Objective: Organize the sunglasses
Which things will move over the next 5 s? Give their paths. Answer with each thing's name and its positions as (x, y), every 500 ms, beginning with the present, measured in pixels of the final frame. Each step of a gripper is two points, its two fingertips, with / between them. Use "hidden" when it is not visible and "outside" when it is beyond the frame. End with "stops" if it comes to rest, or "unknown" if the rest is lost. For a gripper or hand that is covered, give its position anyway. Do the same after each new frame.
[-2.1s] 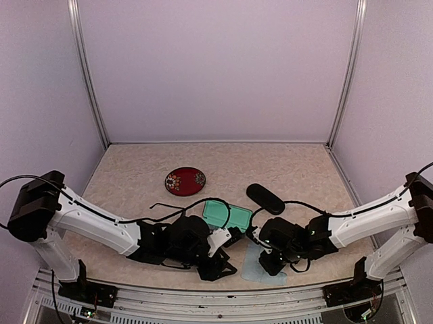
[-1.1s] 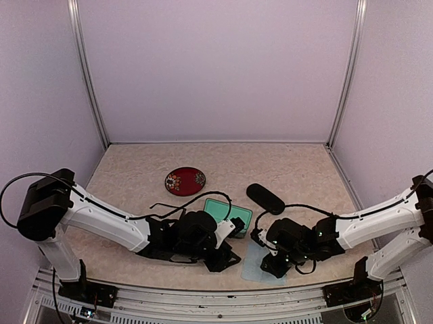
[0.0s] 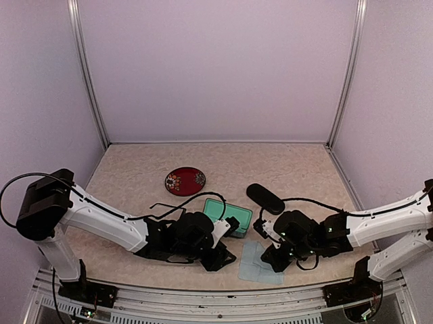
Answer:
light blue cleaning cloth: (261, 263) (260, 263) (259, 263) (258, 263) (258, 264) (258, 266) (258, 268) (259, 271) (257, 273) stops
robot's left gripper: (226, 249)/(235, 259) (225, 249)/(234, 259) (225, 250)/(234, 260) (224, 251)/(232, 261) (224, 256)/(233, 266) (235, 264)/(243, 274) (243, 274)/(248, 284) (246, 283)/(248, 288) (242, 286)/(244, 291) (236, 282)/(241, 291) (231, 254)/(239, 262)
robot's right gripper: (262, 259)/(263, 258) (255, 265)/(260, 261) (253, 264)/(257, 260) (251, 263)/(254, 261) (254, 263)/(254, 263) (256, 264)/(256, 264) (259, 265)/(259, 264) (260, 264)/(260, 264) (262, 263)/(263, 263) (268, 262)/(268, 262) (267, 262)/(267, 262)

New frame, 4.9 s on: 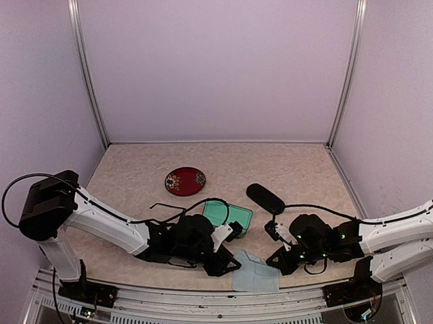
robot's left gripper: (232, 258)/(240, 266) (232, 248)/(241, 255) (235, 251)/(242, 260) (237, 250)/(243, 260) (239, 251)/(243, 259) (240, 255)/(241, 259) (240, 258)/(240, 258) (243, 259)/(243, 259) (244, 264)/(244, 264) stops
robot's right gripper: (268, 262)/(268, 262) (267, 263)/(268, 263) (268, 265)/(268, 264) (268, 264)/(269, 264) (269, 263)/(269, 263) (270, 262)/(270, 262) (271, 262)/(271, 262) (273, 263)/(273, 263) (277, 268)/(277, 268) (279, 272)/(279, 272) (272, 279)/(276, 275)

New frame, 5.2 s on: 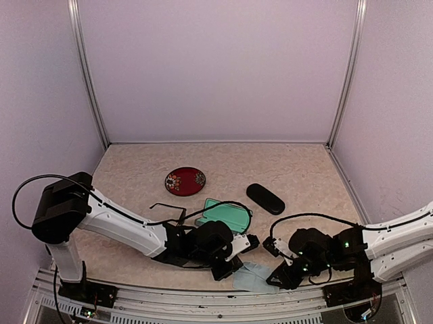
robot's left gripper: (241, 265)/(241, 266) (241, 267)/(241, 267) (241, 267)/(241, 268) (241, 268)/(241, 269) (241, 270)/(241, 270) (242, 272)/(242, 272) (241, 275)/(241, 275) (238, 278)/(239, 279) (237, 278)/(238, 285) (235, 281)/(237, 290) (230, 254)/(236, 268)
robot's right gripper: (267, 282)/(273, 276) (267, 281)/(272, 276) (269, 277)/(270, 276) (270, 273)/(270, 273) (272, 271)/(272, 270) (275, 276)/(275, 275) (276, 280)/(276, 280) (276, 284)/(276, 284) (276, 288)/(276, 287) (273, 292)/(278, 287) (280, 274)/(288, 269)

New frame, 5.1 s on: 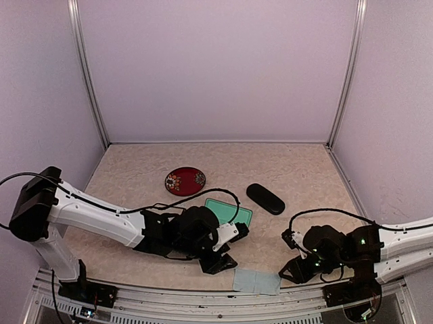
light blue cleaning cloth: (256, 282) (256, 282) (256, 282) (256, 282) (256, 282) (255, 281) (251, 273) (238, 248) (224, 232) (221, 225) (221, 224)
robot's left gripper: (229, 252)/(236, 266) (233, 258)/(239, 270) (236, 264)/(239, 272) (237, 268)/(239, 273) (239, 271)/(240, 274) (239, 273)/(239, 273) (235, 266)/(235, 266) (222, 243)/(222, 243) (213, 220)/(213, 220) (208, 212)/(208, 212) (208, 214)/(208, 214)
robot's right gripper: (280, 274)/(288, 269) (276, 278)/(284, 273) (273, 277)/(279, 274) (274, 277)/(278, 275) (274, 277)/(276, 275) (274, 276)/(274, 276) (269, 267)/(269, 267) (252, 242)/(252, 242) (242, 230)/(242, 230) (241, 223)/(241, 223) (239, 226)/(239, 225)

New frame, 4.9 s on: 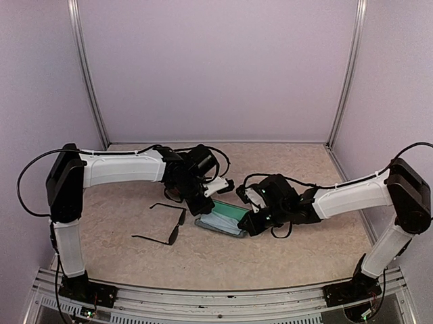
robot's left gripper: (209, 212)/(209, 213) (208, 216)/(208, 216) (207, 217)/(208, 217) (208, 218)/(208, 218) (207, 219)/(208, 220) (207, 215)/(209, 220) (207, 210)/(211, 216) (198, 199)/(205, 207) (176, 184)/(193, 191) (170, 216)/(183, 221) (180, 224)/(183, 225)
robot's right gripper: (239, 225)/(239, 225) (239, 226)/(239, 226) (238, 228)/(239, 227) (239, 228)/(239, 228) (239, 229)/(239, 229) (239, 229)/(239, 229) (237, 227)/(240, 226) (244, 217)/(249, 214) (250, 212)/(266, 204) (249, 219)/(264, 211) (249, 221)/(264, 214)

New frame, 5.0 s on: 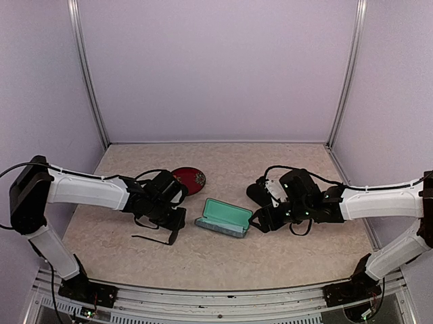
dark sunglasses: (164, 225) (168, 225) (194, 229) (202, 233) (209, 237) (211, 240) (212, 241) (213, 243) (216, 247) (217, 249) (220, 244)
robot's left gripper: (178, 223)/(183, 225) (182, 228)/(183, 228) (198, 237)/(199, 238) (207, 236)/(207, 237) (210, 242)/(210, 243) (212, 248)/(212, 249) (213, 248)/(213, 250) (213, 249)/(213, 250) (217, 248)/(218, 257) (217, 244)/(219, 260) (197, 232)/(204, 249)
robot's right gripper: (250, 221)/(264, 214) (243, 221)/(257, 212) (218, 231)/(227, 216) (214, 238)/(219, 219) (213, 247)/(216, 228) (218, 250)/(220, 235) (221, 253)/(222, 239) (221, 250)/(221, 244) (226, 251)/(226, 246) (229, 251)/(229, 247) (236, 252)/(236, 249)

